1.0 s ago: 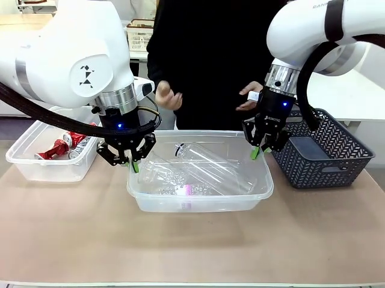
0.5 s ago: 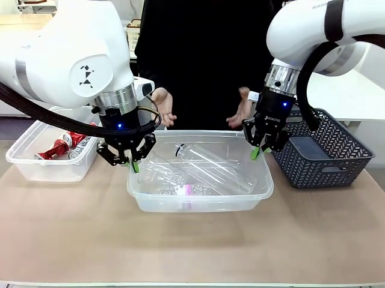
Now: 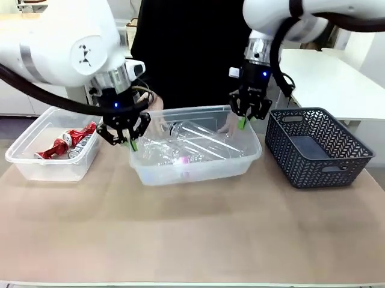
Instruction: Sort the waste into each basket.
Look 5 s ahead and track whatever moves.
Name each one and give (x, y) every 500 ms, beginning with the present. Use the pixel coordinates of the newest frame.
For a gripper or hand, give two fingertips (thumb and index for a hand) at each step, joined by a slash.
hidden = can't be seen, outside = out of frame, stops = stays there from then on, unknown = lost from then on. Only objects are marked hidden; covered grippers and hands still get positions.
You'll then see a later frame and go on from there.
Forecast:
clear plastic bin with plastic bottles: (195, 145) (184, 139) (188, 139) (187, 139) (186, 138) (184, 139) (184, 138) (184, 138) (186, 139) (185, 125) (146, 132)
hand on the left: (143, 101)/(156, 128) (137, 103)/(154, 127) (140, 103)/(156, 128) (140, 103)/(156, 128) (141, 102)/(156, 129) (140, 103)/(156, 130) (143, 101)/(156, 130) (144, 104)/(156, 130) (146, 108)/(155, 130) (146, 91)/(152, 115) (158, 98)/(146, 103)
hand on the right: (236, 108)/(220, 130) (227, 106)/(213, 131) (229, 105)/(217, 131) (229, 105)/(216, 131) (229, 104)/(217, 131) (227, 101)/(217, 131) (228, 101)/(217, 131) (227, 104)/(218, 133) (228, 107)/(220, 134) (235, 101)/(228, 129) (178, 128)/(172, 146)
robot's left gripper: (134, 151)/(132, 152) (129, 140)/(127, 140) (130, 139)/(128, 140) (131, 139)/(128, 140) (137, 134)/(123, 138) (143, 124)/(114, 132) (137, 120)/(106, 131) (140, 122)/(109, 133) (140, 106)/(107, 120) (129, 105)/(97, 128) (135, 98)/(104, 120)
robot's right gripper: (244, 131)/(242, 130) (232, 125)/(231, 125) (234, 124)/(233, 124) (234, 124)/(233, 124) (240, 118)/(222, 116) (240, 116)/(220, 111) (245, 116)/(220, 110) (244, 115)/(220, 109) (267, 106)/(244, 91) (306, 120)/(285, 96) (294, 109)/(273, 86)

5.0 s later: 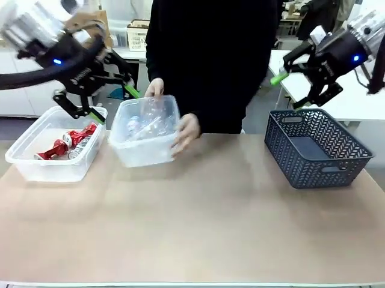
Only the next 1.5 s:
clear plastic bin with plastic bottles: (146, 132) (128, 145) stops
hand on the left: (158, 98)/(146, 103) (147, 110)/(139, 113) (150, 114)/(146, 120) (154, 117)/(150, 123)
hand on the right: (178, 128)/(172, 146) (205, 127)/(207, 141) (261, 128)/(265, 134) outside
robot's left gripper: (135, 98)/(104, 120) (72, 58)/(64, 105) (86, 60)/(73, 104) (83, 59)/(70, 104)
robot's right gripper: (294, 109)/(273, 86) (347, 82)/(350, 37) (333, 84)/(332, 39) (336, 83)/(335, 39)

